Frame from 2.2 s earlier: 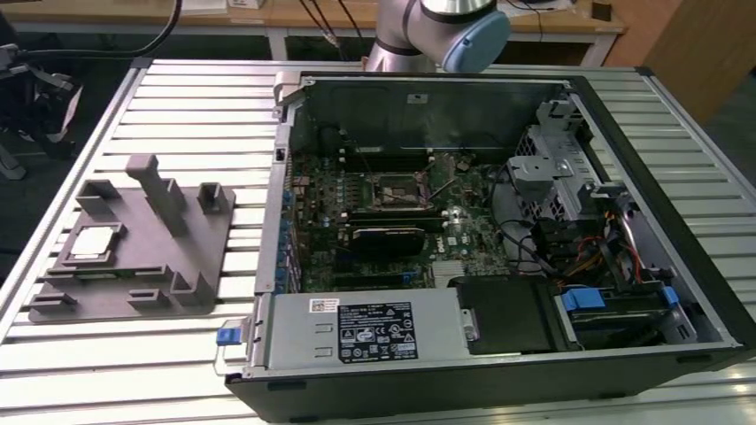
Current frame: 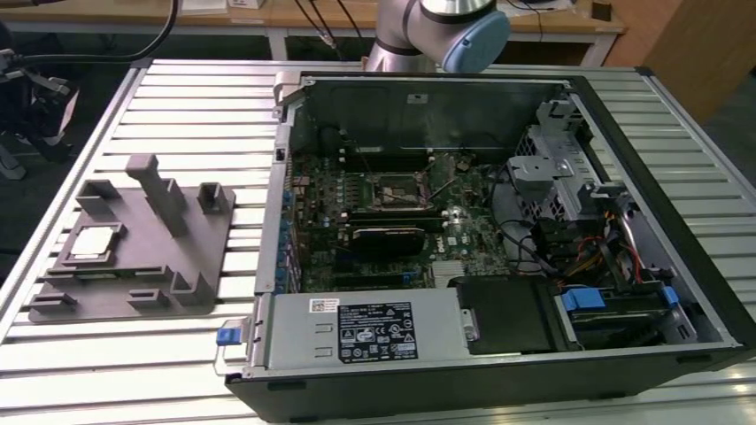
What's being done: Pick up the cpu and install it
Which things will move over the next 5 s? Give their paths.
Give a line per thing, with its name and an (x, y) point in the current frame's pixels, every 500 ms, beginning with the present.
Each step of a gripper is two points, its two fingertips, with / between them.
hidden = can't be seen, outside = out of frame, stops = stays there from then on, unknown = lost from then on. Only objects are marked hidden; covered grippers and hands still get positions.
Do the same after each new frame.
gripper: (64, 161)/(63, 161) (63, 161)/(62, 161) (63, 162)/(62, 162) (63, 162)/(62, 162) (63, 163)/(62, 163) (63, 164)/(63, 164) (64, 166)/(63, 166) (64, 167)/(64, 167) (66, 171)/(66, 171) (66, 175)/(65, 175) (64, 180)/(64, 180)

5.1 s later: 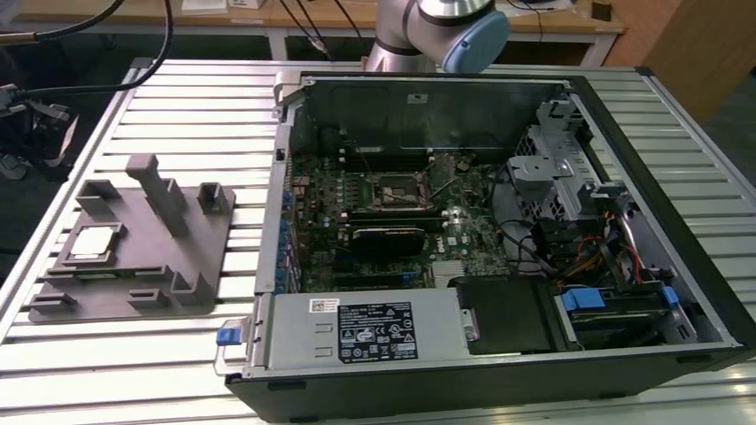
gripper: (64, 181)/(63, 181) (63, 188)/(63, 188) (66, 195)/(65, 195) (69, 202)/(69, 202) (72, 208)/(71, 208) (74, 214)/(74, 214) (77, 220)/(76, 220) (80, 225)/(79, 225) (82, 231)/(82, 231) (86, 234)/(85, 234) (88, 237)/(88, 237)

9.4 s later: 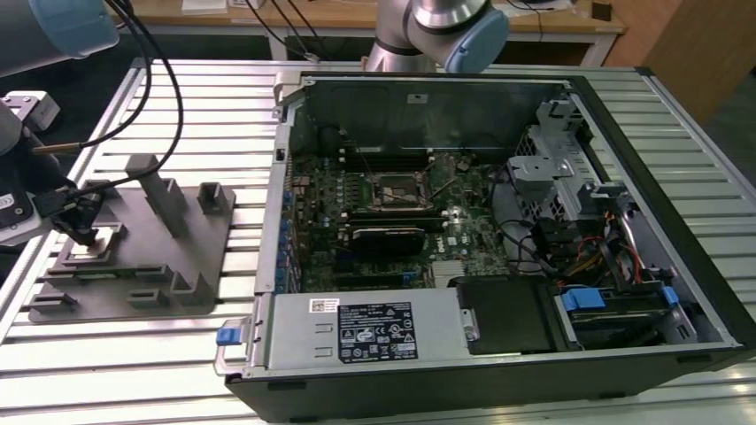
gripper: (92, 242)/(91, 242) (98, 242)/(84, 243) (105, 242)/(77, 242) (109, 241)/(71, 242) (110, 242)/(72, 242) (111, 242)/(73, 243) stops

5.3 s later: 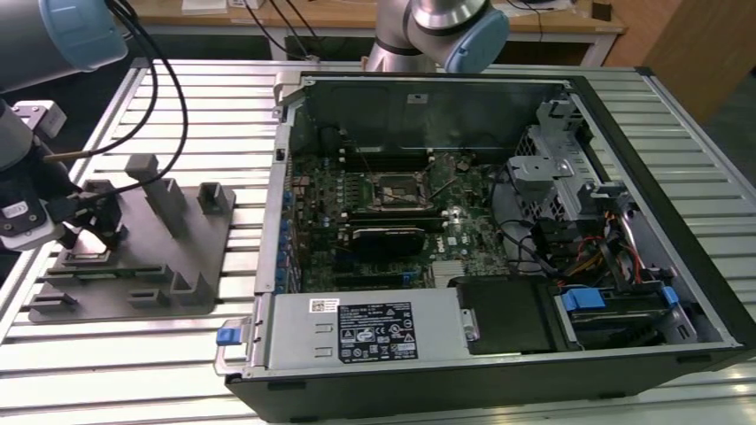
silver CPU chip: (92, 241) (92, 241) (92, 241) (92, 241) (92, 241) (91, 239) (89, 237) (88, 235) (86, 233) (84, 230) (82, 228)
gripper: (115, 245)/(78, 246) (115, 245)/(78, 247) (116, 245)/(79, 246) (116, 244)/(79, 245) (115, 244)/(81, 246) (115, 244)/(81, 246) (113, 242)/(79, 244) (110, 239)/(76, 241) (108, 237)/(73, 238) (105, 234)/(70, 235) (104, 232)/(69, 233)

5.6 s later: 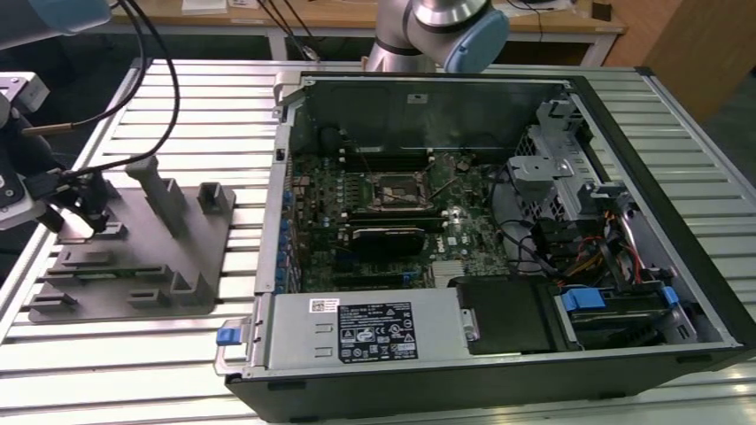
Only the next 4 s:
silver CPU chip: (79, 226) (77, 222) (75, 220) (72, 217) (70, 213) (67, 210) (64, 206) (61, 203) (57, 199)
gripper: (102, 229)/(66, 230) (100, 226)/(64, 227) (99, 224)/(62, 225) (96, 221)/(60, 222) (95, 218)/(58, 219) (92, 214)/(55, 215) (89, 210)/(51, 211) (86, 205)/(48, 206) (83, 201)/(45, 202)

